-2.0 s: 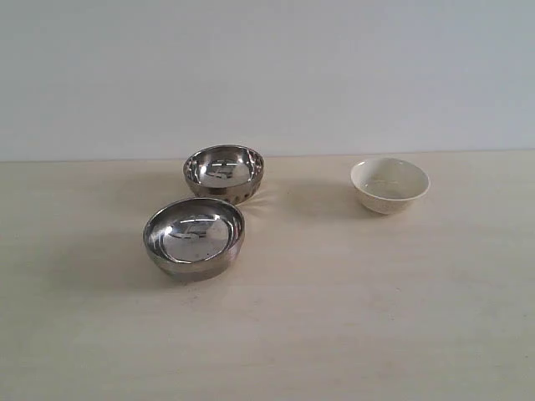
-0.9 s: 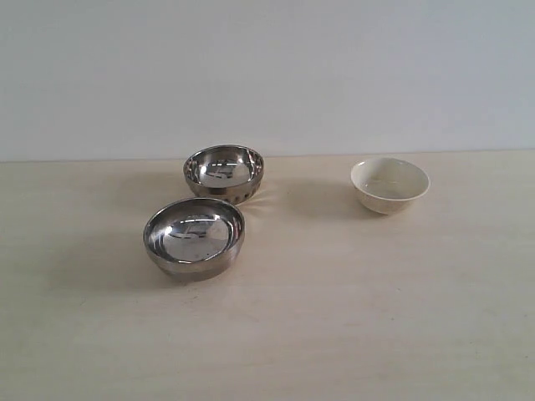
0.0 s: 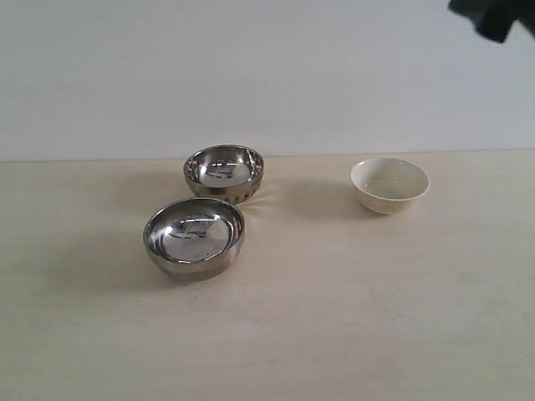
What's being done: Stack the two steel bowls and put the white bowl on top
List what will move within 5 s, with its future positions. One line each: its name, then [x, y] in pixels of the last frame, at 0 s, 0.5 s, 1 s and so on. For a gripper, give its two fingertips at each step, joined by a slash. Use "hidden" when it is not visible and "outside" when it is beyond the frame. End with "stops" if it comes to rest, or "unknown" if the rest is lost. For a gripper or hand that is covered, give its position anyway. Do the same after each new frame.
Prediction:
large smooth steel bowl: [194, 239] [194, 239] [194, 239] [194, 239] [198, 238] [207, 234] [269, 210] [310, 249] [313, 261] stops
robot's right gripper: outside/[525, 19] [273, 159]/[339, 154] [221, 222]/[281, 215] [212, 240]/[265, 235] [209, 250]/[257, 247] [235, 243]/[236, 243] [309, 192]/[310, 192] [349, 236]/[351, 236] [353, 250]/[354, 250] [351, 255]/[356, 254] [328, 235]/[365, 233]

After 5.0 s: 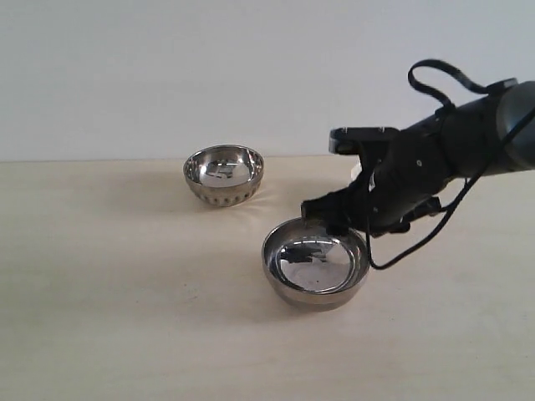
robot's right gripper: [328, 235]/[365, 233] [280, 142]/[316, 144] [242, 159]/[274, 163] [236, 182]/[267, 181] [231, 183]/[263, 174] [268, 134]/[270, 134] [323, 68]/[324, 68] [472, 76]/[474, 76] outside outside outside

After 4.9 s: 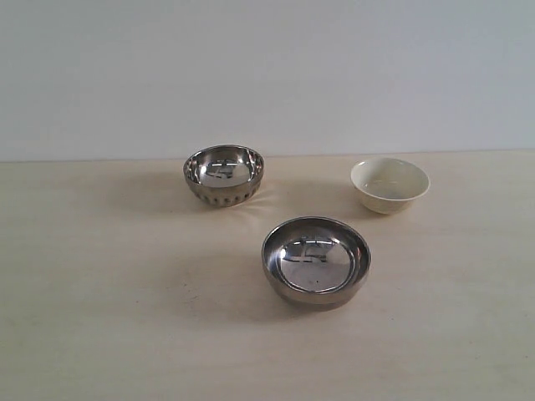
robot's left gripper: outside outside outside outside outside outside outside outside outside outside [28, 98]/[80, 91]

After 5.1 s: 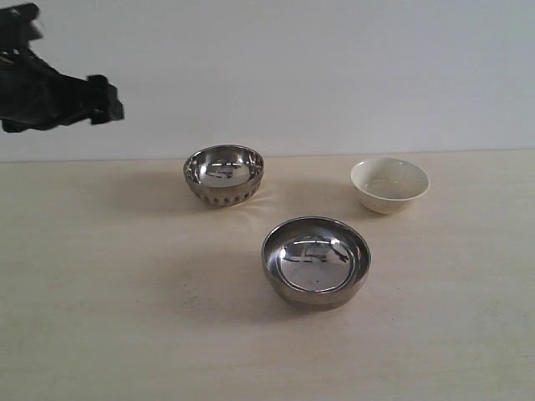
large smooth steel bowl: [316, 263] [316, 263] [316, 263] [316, 263] [316, 263] [316, 263] [315, 263] [314, 264] [313, 264] [303, 256] [307, 258]
dimpled steel bowl: [223, 175] [224, 175] [224, 175] [226, 169] [233, 140] [299, 167] [315, 195] [315, 220] [314, 245] [306, 237] [308, 241]
robot's left gripper: [56, 117]/[117, 111] [152, 147]/[199, 137] [181, 172]/[224, 162] [191, 187]/[217, 180] [205, 150]/[211, 149] [277, 154]/[283, 154] [283, 213]/[289, 214] [286, 231]/[293, 232] [287, 234]/[293, 235] [276, 231]/[307, 235] [275, 203]/[306, 207]

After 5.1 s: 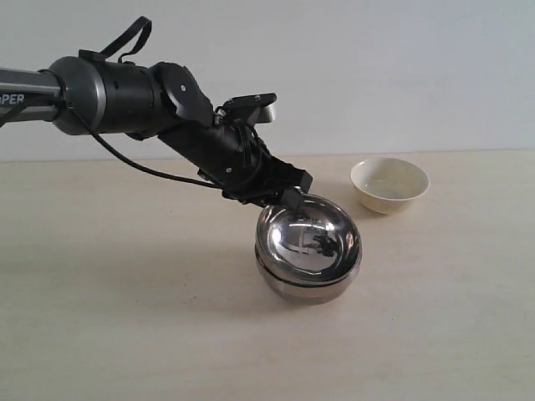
large smooth steel bowl: [308, 258] [307, 256] [307, 255] [307, 253] [313, 249] [318, 250] [323, 260] [320, 263] [316, 264] stops
dimpled steel bowl: [308, 242] [308, 241] [308, 239] [308, 237] [313, 232] [318, 233] [324, 244] [321, 248] [316, 250] stops
robot's left gripper: [275, 203]/[306, 208] [285, 201]/[288, 202] [283, 186]/[290, 188] [279, 197]/[281, 198] [286, 187]/[289, 188] [288, 193]/[290, 194] [287, 222]/[290, 223] [279, 211]/[281, 212] [270, 208]/[293, 217] [289, 194]/[299, 198] [290, 224]/[298, 228]

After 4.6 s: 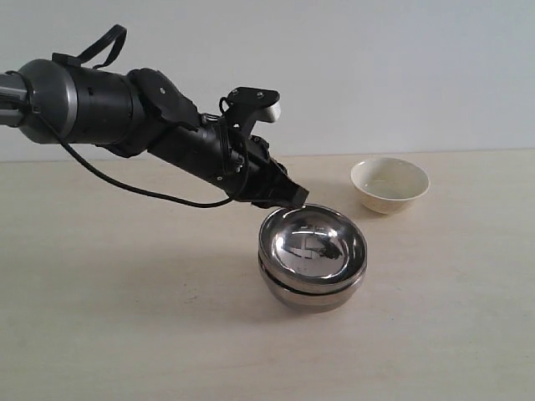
robot's left gripper: [290, 197]/[299, 201] [290, 224]/[298, 228] [291, 207]/[299, 211] [261, 153]/[263, 154] [99, 100]/[103, 102] outside stops

